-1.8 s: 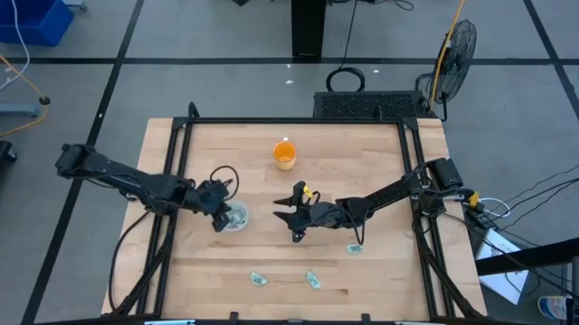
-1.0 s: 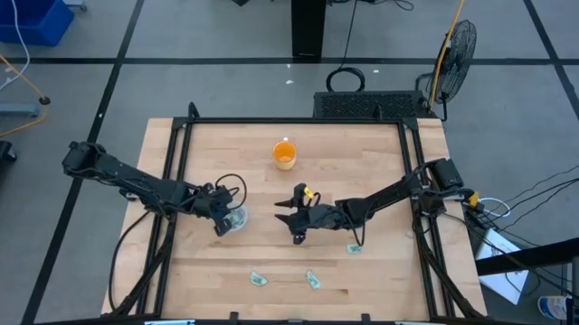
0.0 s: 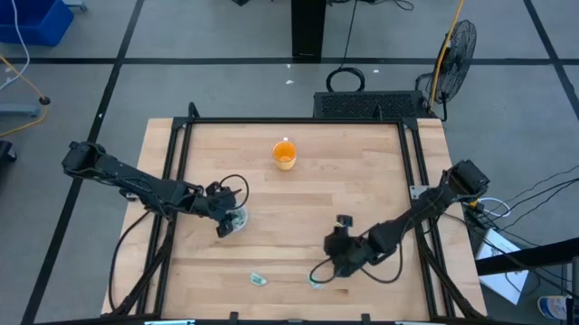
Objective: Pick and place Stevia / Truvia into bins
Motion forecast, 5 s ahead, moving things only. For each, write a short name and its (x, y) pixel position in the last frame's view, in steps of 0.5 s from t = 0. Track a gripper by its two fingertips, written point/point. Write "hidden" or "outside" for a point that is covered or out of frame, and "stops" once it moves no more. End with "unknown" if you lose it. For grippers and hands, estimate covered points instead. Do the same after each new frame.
robot's left gripper: (235, 207)/(238, 216) (246, 207)/(247, 214) (250, 205)/(251, 213) (250, 203)/(252, 211) (262, 205)/(261, 214) (271, 200)/(271, 210) (274, 205)/(273, 219) (275, 205)/(274, 214) (276, 205)/(275, 214) (277, 203)/(276, 211) (277, 206)/(277, 208)
robot's right gripper: (325, 250)/(326, 238) (349, 263)/(351, 251) (353, 256)/(356, 246) (342, 251)/(342, 250) (294, 216)/(294, 216) (278, 217)/(278, 217) (276, 214)/(276, 214) (275, 214)/(275, 213) (274, 213)/(274, 213) (273, 209)/(273, 209) (273, 209)/(273, 208)

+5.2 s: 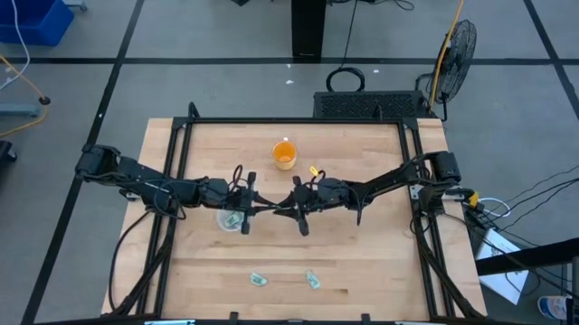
green sweetener packet: (273, 209) (262, 211) (243, 215) (234, 218) (233, 220) hidden hidden hidden hidden hidden (229, 221)
green sweetener packet: (313, 280) (313, 280) (313, 280) (313, 280) (313, 280) (313, 280) (313, 280) (313, 280) (308, 274) (290, 243) (277, 210)
robot's left gripper: (277, 206)/(277, 207) (270, 203)/(270, 204) (242, 209)/(242, 210) (230, 214)/(231, 216) (237, 217)/(238, 225) (240, 214)/(241, 226) (242, 215)/(243, 226) (243, 214)/(243, 226) (243, 215)/(243, 226) (258, 216)/(258, 228) (269, 202)/(271, 213)
robot's right gripper: (273, 210)/(272, 207) (280, 218)/(280, 209) (284, 218)/(284, 210) (282, 217)/(283, 209) (285, 233)/(284, 224) (309, 277)/(305, 268) (313, 277)/(310, 267) (309, 277)/(306, 267) (308, 272)/(306, 266) (287, 230)/(287, 229) (277, 204)/(277, 204)

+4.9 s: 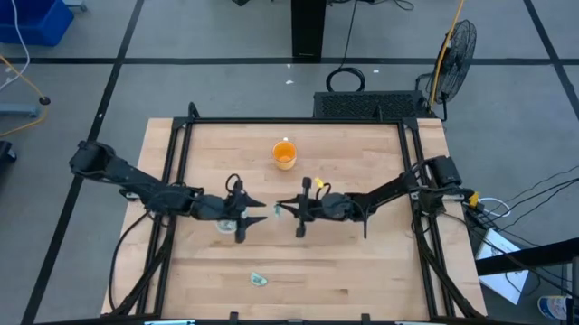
green sweetener packet: (277, 209) (277, 210) (277, 210) (276, 210) (266, 206) (236, 211) (232, 216) stops
robot's left gripper: (266, 206)/(267, 218) (276, 199)/(278, 208) (278, 208)/(279, 216) (279, 211)/(279, 212) (269, 207)/(269, 207) (229, 214)/(229, 214) (227, 217)/(228, 220) (224, 213)/(225, 216) (238, 220)/(238, 223) (252, 258)/(251, 262) (257, 274)/(255, 281)
robot's right gripper: (277, 203)/(277, 203) (277, 204)/(277, 204) (277, 204)/(277, 204) (277, 206)/(277, 202) (277, 217)/(278, 207) (281, 211)/(282, 201) (280, 216)/(281, 206) (280, 216)/(281, 206) (284, 245)/(280, 234) stops

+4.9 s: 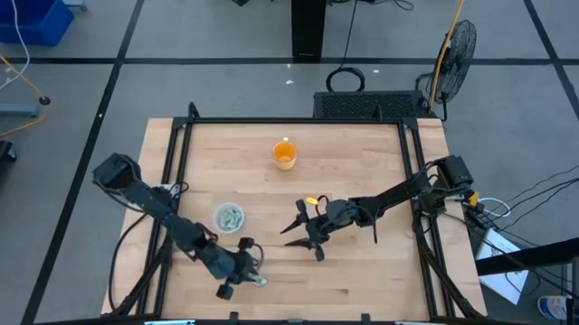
green sweetener packet: (258, 279) (258, 279) hidden hidden (233, 218) stops
robot's left gripper: (258, 276)/(256, 281) (258, 272)/(253, 284) (256, 270)/(255, 271) (248, 252)/(248, 252) (225, 216)/(225, 216) (221, 207)/(221, 212) (203, 210)/(204, 216) (189, 171)/(192, 176) (202, 185)/(200, 191) (223, 197)/(222, 203) (227, 195)/(226, 201)
robot's right gripper: (284, 243)/(280, 233) (284, 243)/(280, 233) (284, 243)/(280, 232) (284, 243)/(281, 233) (284, 243)/(281, 233) (284, 243)/(281, 232) (290, 227)/(288, 216) (327, 210)/(328, 199) (357, 210)/(355, 199) (367, 209)/(363, 198) (366, 209)/(363, 198)

